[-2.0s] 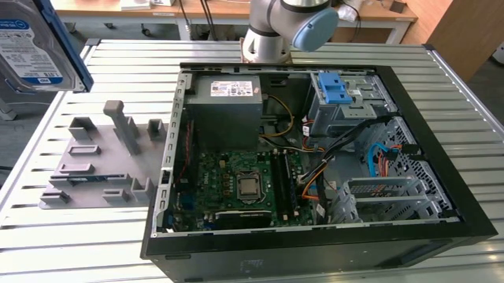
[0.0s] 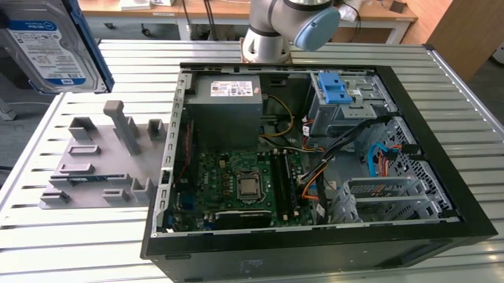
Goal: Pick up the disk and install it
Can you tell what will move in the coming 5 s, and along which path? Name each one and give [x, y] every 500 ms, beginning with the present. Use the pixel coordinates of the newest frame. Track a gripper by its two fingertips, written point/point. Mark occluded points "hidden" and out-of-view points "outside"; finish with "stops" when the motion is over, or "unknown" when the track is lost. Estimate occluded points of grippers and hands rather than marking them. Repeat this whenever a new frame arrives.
hard disk in blue caddy: [50, 41] [58, 41] [66, 41] [74, 41] [83, 41] [91, 41] [100, 42] [104, 42] [108, 43] [109, 45] [108, 49]
gripper: [14, 16]/[2, 27] [22, 16]/[11, 27] [31, 16]/[21, 27] [40, 17]/[30, 28] [49, 17]/[39, 28] [59, 17]/[50, 28] [68, 17]/[59, 28] [75, 17]/[67, 28] [78, 18]/[70, 29] [77, 21]/[69, 32] [76, 24]/[68, 36]

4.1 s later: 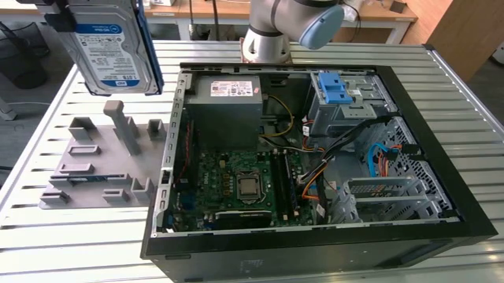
hard disk in blue caddy: [109, 43] [108, 46] [108, 50] [112, 53] [118, 54] [126, 55] [134, 55] [141, 57] [148, 58] [154, 60] [159, 63]
gripper: [78, 19]/[70, 30] [77, 22]/[69, 33] [76, 25]/[68, 36] [78, 28]/[70, 40] [84, 29]/[76, 41] [93, 30]/[85, 42] [101, 30]/[94, 43] [110, 31]/[103, 43] [116, 32]/[110, 45] [123, 34]/[117, 47] [129, 37]/[123, 49]

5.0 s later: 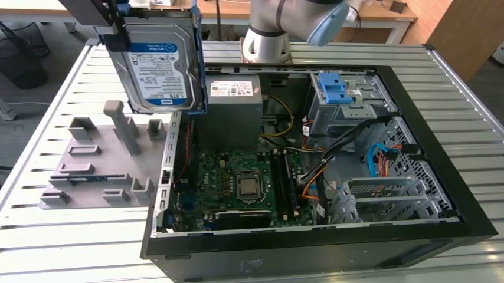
hard disk in blue caddy: [159, 63] [164, 65] [172, 67] [178, 67] [183, 68] [188, 68] [193, 68] [198, 68] [203, 68] [210, 67] [217, 67]
gripper: [129, 37]/[123, 49] [133, 40]/[127, 53] [141, 41]/[136, 54] [152, 42]/[148, 55] [153, 42]/[148, 55] [153, 42]/[149, 55] [157, 42]/[153, 55] [165, 42]/[162, 55] [173, 42]/[170, 55] [180, 42]/[178, 55] [188, 42]/[186, 55]

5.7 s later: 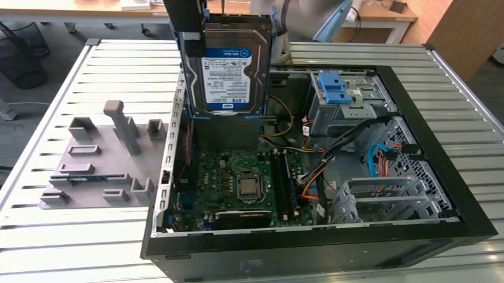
hard disk in blue caddy: [228, 67] [236, 67] [244, 67] [252, 67] [260, 68] [268, 68] [274, 68] [277, 68] [279, 68] [283, 68] [291, 68]
gripper: [200, 42]/[198, 55] [209, 42]/[207, 55] [217, 42]/[216, 55] [225, 42]/[225, 55] [234, 42]/[234, 55] [242, 42]/[243, 55] [248, 43]/[249, 55] [251, 43]/[252, 55] [251, 43]/[252, 55] [257, 43]/[258, 55] [266, 43]/[268, 55]

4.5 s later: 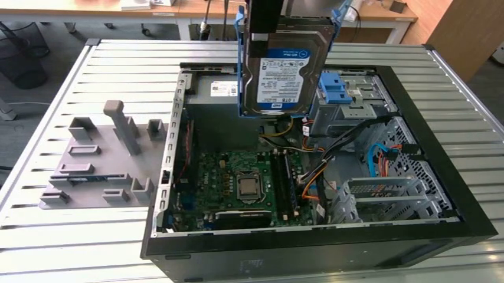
hard disk in blue caddy: [283, 68] [291, 68] [296, 68] [297, 68] [297, 68] [298, 70] [299, 75] [301, 81] [303, 87] [306, 95] [309, 103]
gripper: [257, 43]/[258, 55] [266, 43]/[268, 55] [270, 43]/[272, 55] [270, 43]/[272, 55] [270, 43]/[272, 55] [271, 44]/[273, 57] [271, 48]/[274, 61] [273, 53]/[275, 67] [274, 59]/[276, 74] [275, 67]/[278, 83] [278, 74]/[281, 90]

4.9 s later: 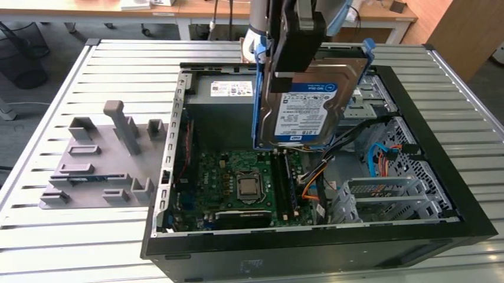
hard disk in blue caddy: [308, 102] [314, 108] [320, 113] [325, 119] [331, 124] [335, 129] [339, 134] [344, 139] [354, 141] [359, 145] [363, 149]
gripper: [277, 73]/[280, 89] [285, 77]/[289, 93] [293, 81]/[297, 98] [295, 89]/[299, 106] [298, 93]/[302, 111] [305, 94]/[310, 112] [307, 102]/[312, 121] [310, 109]/[315, 128] [319, 110]/[325, 129] [326, 113]/[332, 132] [331, 119]/[337, 139]

